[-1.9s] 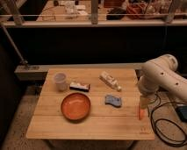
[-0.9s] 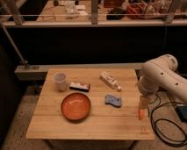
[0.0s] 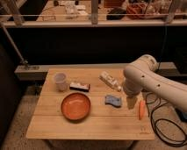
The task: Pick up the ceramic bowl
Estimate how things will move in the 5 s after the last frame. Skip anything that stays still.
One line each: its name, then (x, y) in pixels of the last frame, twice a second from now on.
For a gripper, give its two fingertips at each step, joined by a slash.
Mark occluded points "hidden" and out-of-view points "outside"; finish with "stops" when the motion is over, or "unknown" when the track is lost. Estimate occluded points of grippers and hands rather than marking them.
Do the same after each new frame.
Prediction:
robot's right gripper: (132, 109)/(124, 88) (126, 110)/(116, 89) (122, 110)/(110, 90) (119, 110)/(105, 91) (115, 109)/(100, 92) (112, 109)/(96, 93) (110, 109)/(93, 94) (108, 109)/(90, 96) (106, 109)/(87, 97) (104, 109)/(85, 98) (102, 109)/(83, 99)

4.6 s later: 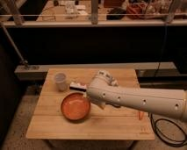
robot's right gripper: (104, 109)/(85, 99) (102, 109)/(83, 100) (101, 109)/(82, 101) (100, 110)/(81, 103) (99, 111)/(81, 105) (99, 112)/(80, 106) (98, 112)/(80, 107) (97, 113)/(80, 108) (95, 113)/(81, 109) (91, 112)/(85, 110) (89, 109)/(87, 109)

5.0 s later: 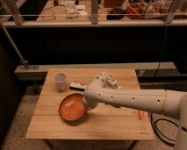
orange ceramic bowl: (73, 107) (74, 108) (75, 108) (76, 108) (77, 109) (77, 110) (78, 114) stops
robot's right gripper: (89, 109)/(87, 109) (89, 107)/(88, 107) (90, 107)/(88, 106) (90, 107)/(89, 106) (91, 106)/(89, 106) (91, 106)/(89, 106) (91, 106)/(89, 106) (92, 107)/(86, 106) (96, 108)/(82, 105) (96, 109)/(82, 106) (100, 112)/(80, 108)

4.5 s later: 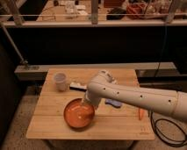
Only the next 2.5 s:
robot's right gripper: (96, 109)/(82, 106) (100, 112)/(80, 108) (100, 113)/(81, 109) (100, 115)/(81, 111) (99, 117)/(81, 112) (94, 117)/(85, 114)

